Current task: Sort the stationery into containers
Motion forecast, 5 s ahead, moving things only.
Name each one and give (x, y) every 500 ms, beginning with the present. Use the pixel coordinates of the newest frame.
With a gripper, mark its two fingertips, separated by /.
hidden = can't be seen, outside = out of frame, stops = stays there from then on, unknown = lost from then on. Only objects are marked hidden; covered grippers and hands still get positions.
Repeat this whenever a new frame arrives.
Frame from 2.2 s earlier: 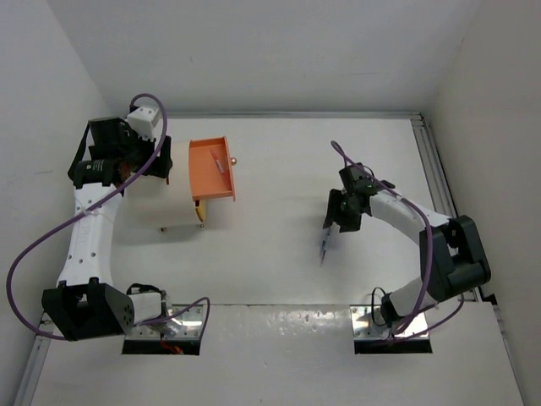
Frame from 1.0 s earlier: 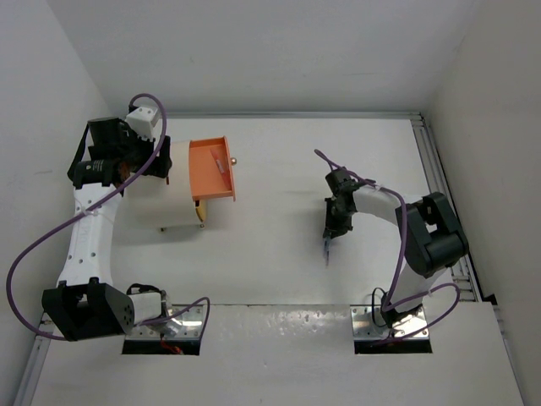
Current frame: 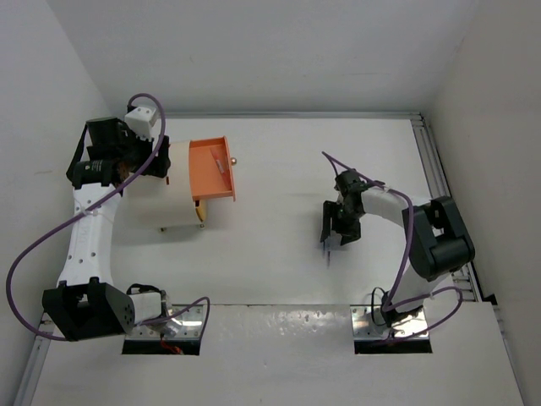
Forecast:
grey-purple pen: (329, 245) (329, 245) (335, 243) (333, 226) (270, 120) (211, 135) (204, 153) (209, 166) (220, 169) stops
blue pen: (324, 235) (324, 235) (324, 235) (324, 235) (324, 235) (324, 235) (324, 235) (324, 235) (324, 235) (325, 234) (320, 220)
robot's right gripper: (323, 241)/(340, 244) (330, 242)/(340, 244) (331, 239)/(339, 241) (337, 237)/(338, 237) (271, 110)/(272, 110) (207, 131)/(208, 130) (208, 151)/(209, 151) (201, 161)/(212, 158) (296, 152)/(305, 152) (323, 225)/(336, 225) (329, 232)/(329, 232)

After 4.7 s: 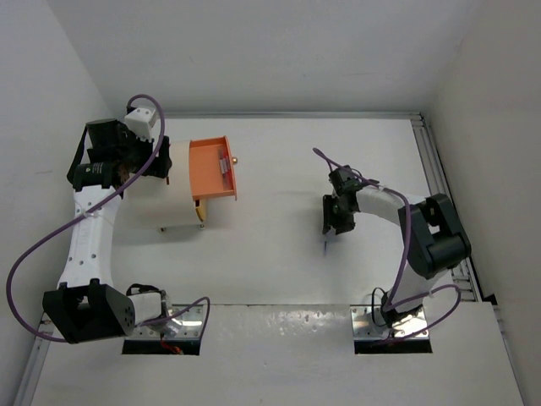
grey-purple pen: (224, 169) (224, 169) (224, 169) (224, 169) (224, 169) (224, 169) (224, 169) (224, 169) (218, 170) (204, 173) hidden
blue pen: (326, 233) (295, 180) (243, 116) (206, 148) (211, 168) (218, 170) (221, 171) (221, 171) (215, 172) (201, 175) hidden
red pen: (227, 168) (227, 168) (227, 168) (227, 168) (227, 168) (227, 168) (227, 168) (227, 168) (221, 170) (206, 173) hidden
orange drawer: (212, 168) (212, 168) (212, 168) (212, 168) (212, 168) (212, 168) (212, 168) (212, 168) (207, 170) (191, 173) (182, 174)
robot's left gripper: (144, 156)/(171, 163) (144, 155)/(171, 162) (146, 155)/(172, 162) (147, 155)/(174, 161) (148, 155)/(174, 161) (148, 155)/(174, 161) (136, 158)/(163, 163) (107, 160)/(134, 162) (120, 174)/(141, 174) (126, 176)/(146, 176) (130, 178)/(149, 178)
robot's right gripper: (325, 232)/(335, 233) (318, 211)/(319, 211) (242, 95)/(243, 94) (204, 143)/(205, 143) (202, 156)/(214, 154) (218, 114)/(219, 114) (270, 149)/(270, 149) (263, 156)/(263, 156) (234, 164)/(234, 164) (214, 171)/(214, 171) (201, 168)/(201, 168)

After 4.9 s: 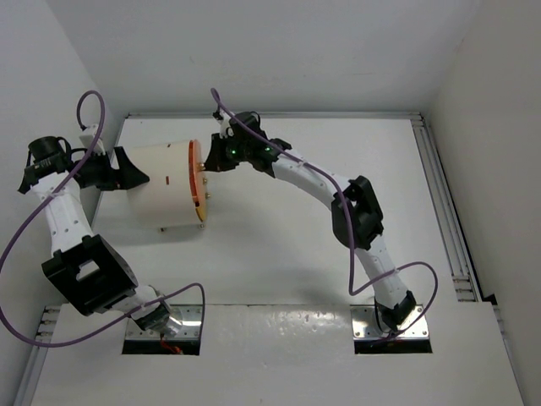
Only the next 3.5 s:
robot's left gripper: (130, 177)/(149, 177) (130, 178)/(149, 178) (130, 178)/(149, 178) (130, 178)/(149, 178) (130, 178)/(149, 178) (129, 177)/(148, 177) (67, 122)/(102, 124) (95, 163)/(131, 167)
robot's right gripper: (204, 168)/(204, 168) (199, 170)/(200, 170) (226, 166)/(226, 166) (206, 187)/(206, 187) (204, 185)/(205, 184) (199, 182)/(200, 182) (224, 159)/(240, 153) (331, 153)/(358, 146)

